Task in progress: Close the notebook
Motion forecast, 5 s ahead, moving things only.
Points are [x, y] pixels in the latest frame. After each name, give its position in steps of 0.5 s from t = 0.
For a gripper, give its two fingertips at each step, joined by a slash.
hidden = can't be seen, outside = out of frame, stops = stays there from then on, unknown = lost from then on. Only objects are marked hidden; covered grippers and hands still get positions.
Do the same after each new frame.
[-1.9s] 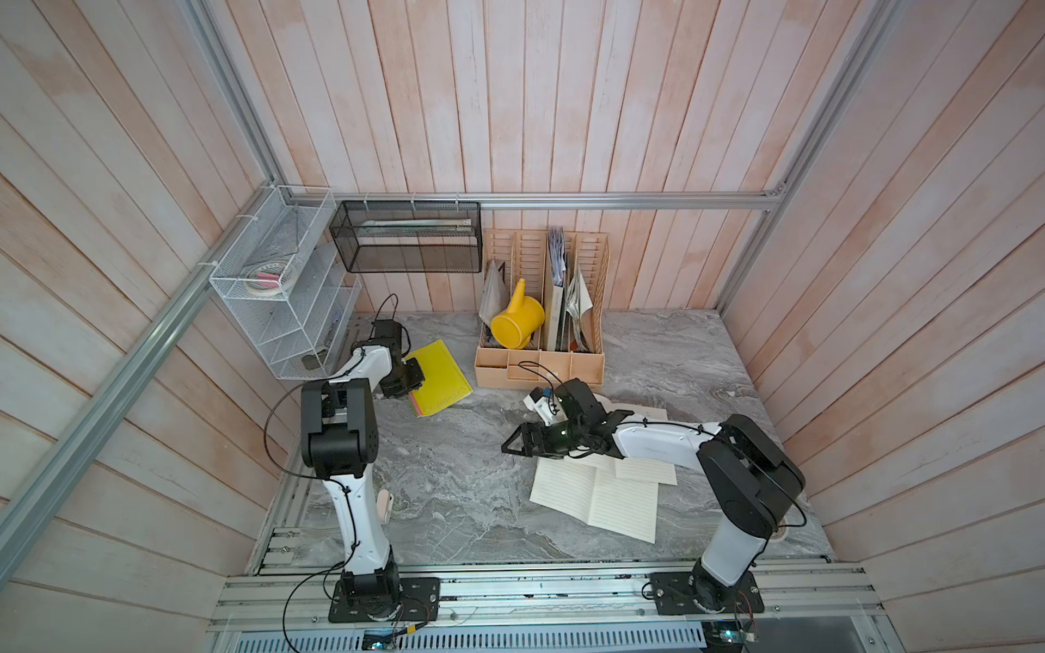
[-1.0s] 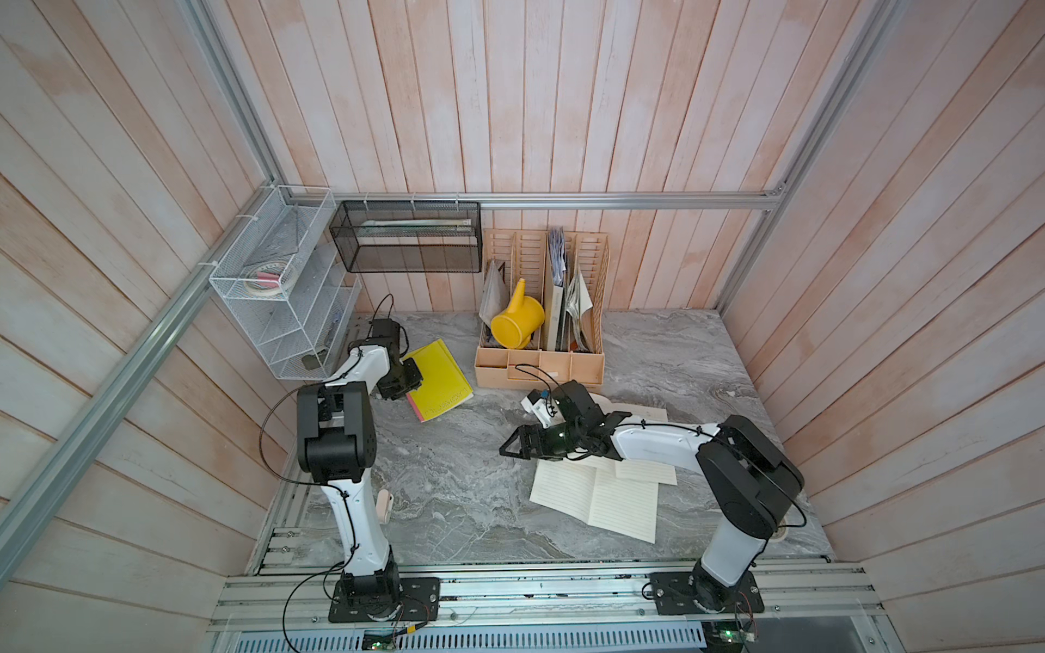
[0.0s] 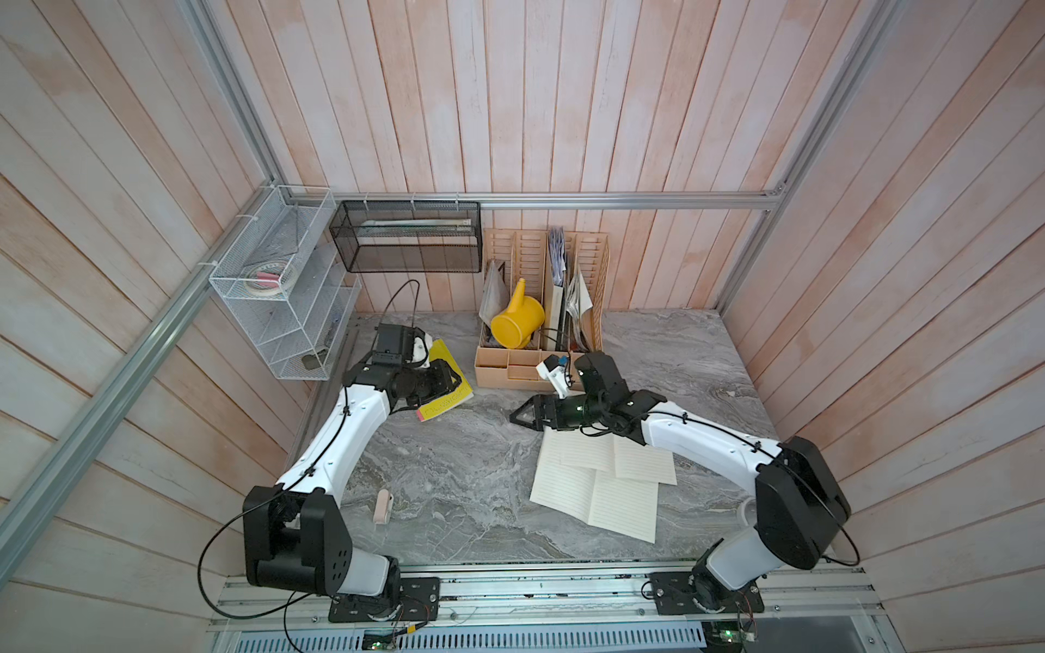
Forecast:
white and orange notebook: [612, 438] [612, 438] [612, 438] [612, 438] [611, 438] [611, 439] [613, 439] [614, 439] [614, 439] [612, 438] [573, 431]
robot's left gripper: [446, 386]/[460, 380] [516, 421]/[528, 417] [546, 453]/[558, 447] [552, 454]/[564, 448] [556, 454]/[567, 448] [555, 459]/[568, 453] [559, 455]/[572, 450] [562, 456]/[572, 450] [572, 448]/[574, 447] [575, 443]/[576, 443] [549, 416]/[549, 415]
robot's right gripper: [511, 419]/[534, 419] [595, 416]/[620, 427] [631, 436]/[657, 455] [638, 437]/[665, 457] [635, 440]/[661, 460] [634, 440]/[660, 459] [634, 440]/[660, 459] [633, 440]/[659, 459] [632, 440]/[657, 458] [633, 423]/[660, 439] [608, 426]/[635, 438]

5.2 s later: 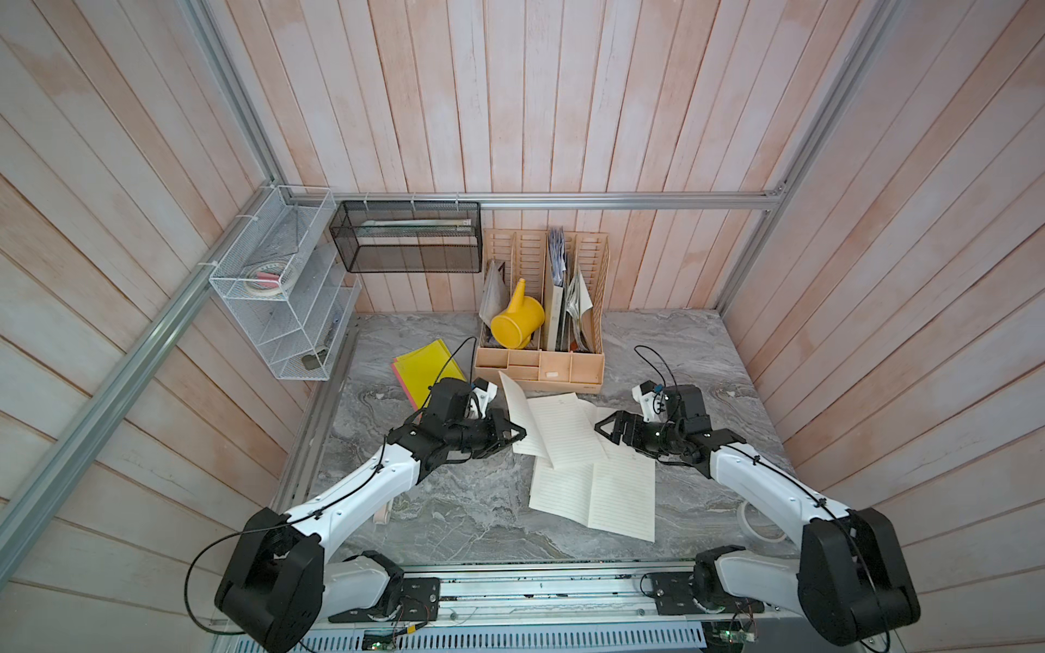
white and orange notebook: [557, 428] [513, 451] [488, 472] [481, 475] [476, 475] [478, 475] [481, 474] stops
robot's left gripper: [525, 434]/[525, 434] [485, 463]/[485, 463] [461, 486]/[462, 486] [451, 492]/[452, 492] [447, 488]/[447, 488] [450, 486]/[450, 486] [455, 480]/[456, 480] [459, 476]/[470, 469] [470, 461]/[480, 453] [477, 446]/[485, 439] [478, 449]/[485, 443]
robot's right gripper: [596, 427]/[622, 438] [566, 426]/[591, 433] [525, 441]/[548, 445] [497, 462]/[520, 463] [497, 468]/[520, 471] [490, 474]/[513, 475] stops

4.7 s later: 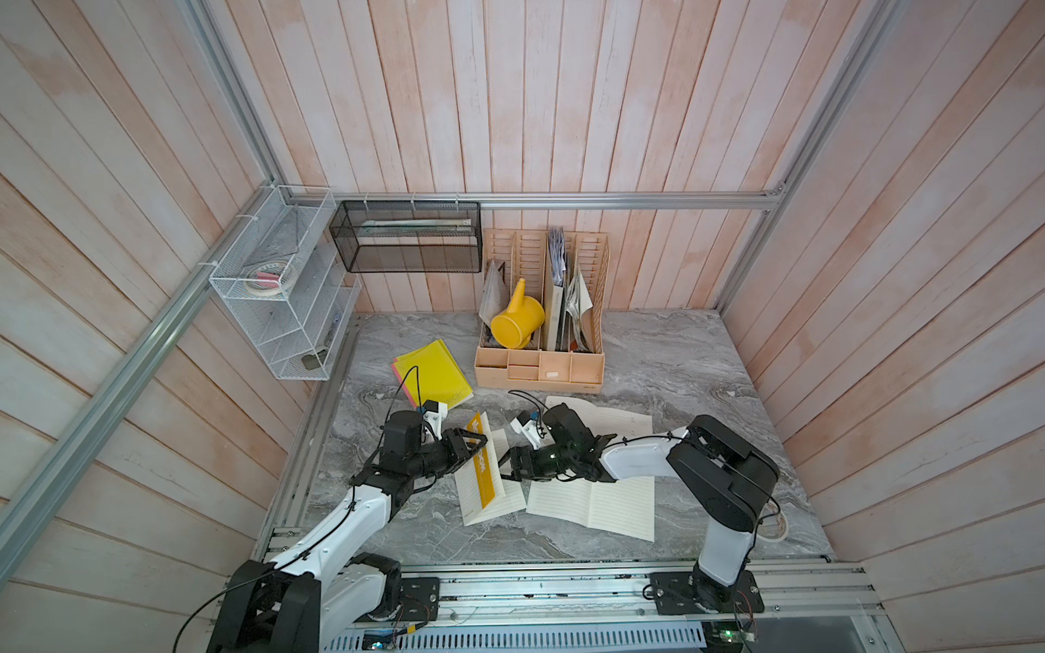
robot's left gripper: [478, 446]/[486, 439] [477, 456]/[484, 449] [475, 466]/[482, 460] [474, 470]/[481, 463] [473, 471]/[481, 464] [474, 469]/[482, 462] [474, 469]/[483, 462] [468, 475]/[477, 467] [459, 474]/[469, 465] [453, 482]/[463, 473] [460, 485]/[467, 478]
robot's right gripper: [490, 474]/[512, 475] [490, 475]/[512, 475] [491, 474]/[516, 472] [496, 451]/[525, 444] [482, 462]/[504, 460] [480, 461]/[502, 459] [481, 449]/[506, 441] [487, 476]/[510, 474] stops

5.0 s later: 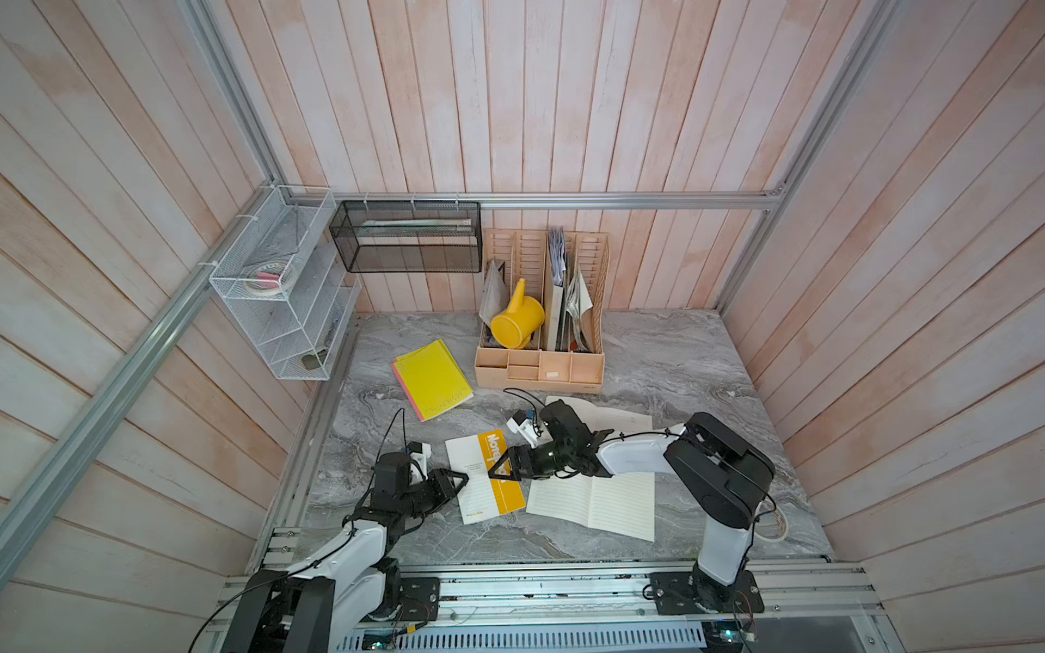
white and orange notebook: [485, 477] [483, 465] [477, 447] [456, 405] [440, 371] [438, 360] [438, 366] [434, 375] stops
robot's left gripper: [460, 485]/[467, 478] [466, 481]/[466, 481] [463, 450]/[463, 449] [448, 412]/[449, 412] [427, 372]/[427, 372] [422, 358]/[423, 358] [422, 368]/[422, 367] [419, 382]/[419, 382] [417, 386]/[417, 385] [412, 389]/[417, 382] [405, 386]/[412, 377]
robot's right gripper: [489, 475]/[510, 475] [489, 475]/[511, 475] [490, 471]/[513, 471] [504, 439]/[525, 437] [517, 442]/[538, 442] [528, 442]/[550, 443] stops

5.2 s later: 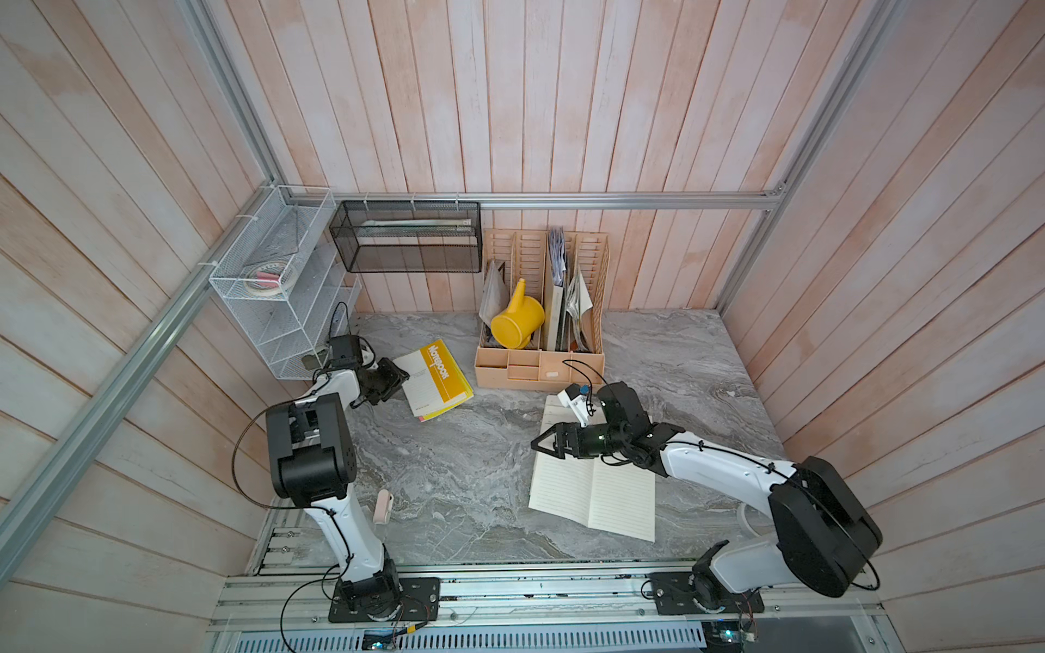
white and orange notebook: [593, 465] [593, 465] [593, 465] [593, 465] [594, 465] [594, 465] [594, 465] [590, 462] [571, 458] [541, 459] [523, 460]
robot's left gripper: [400, 384]/[408, 375] [387, 378]/[397, 368] [476, 413]/[488, 406] [499, 492]/[511, 485] [523, 508]/[537, 502] [531, 504]/[545, 498] [539, 501]/[541, 500] [549, 490]/[549, 490] [532, 461]/[532, 461] [499, 471]/[499, 471] [482, 478]/[482, 478]
robot's right gripper: [532, 445]/[553, 446] [534, 444]/[555, 445] [573, 431]/[597, 439] [598, 459]/[626, 476] [605, 474]/[634, 493] [604, 474]/[632, 492] [602, 472]/[629, 490] [600, 456]/[629, 473] [594, 448]/[623, 463] [564, 445]/[590, 455] [525, 453]/[548, 458]

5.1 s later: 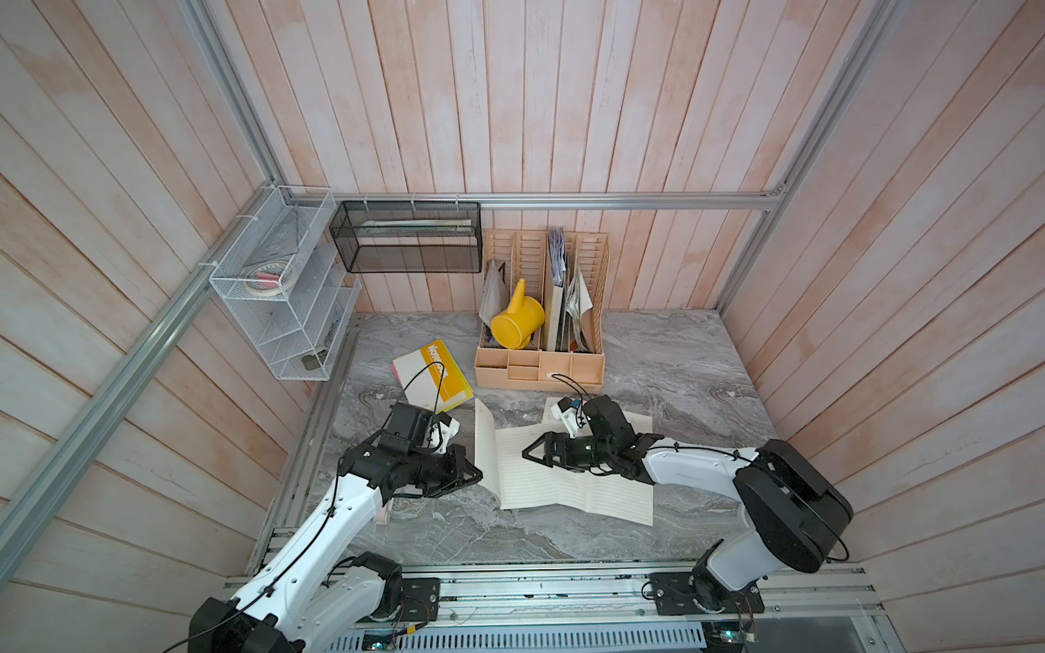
white and orange notebook: [519, 460] [516, 460] [510, 463] [496, 465] [496, 465] [498, 465] [509, 464] [521, 464] stops
robot's left gripper: [481, 476]/[481, 476] [480, 472]/[481, 472] [489, 469]/[497, 465] [471, 438]/[481, 433] [412, 464]/[424, 455] [426, 478]/[439, 469] [457, 459]/[467, 450] [480, 450]/[487, 442] [494, 457]/[501, 449] [507, 463]/[516, 456] [505, 464]/[514, 457]

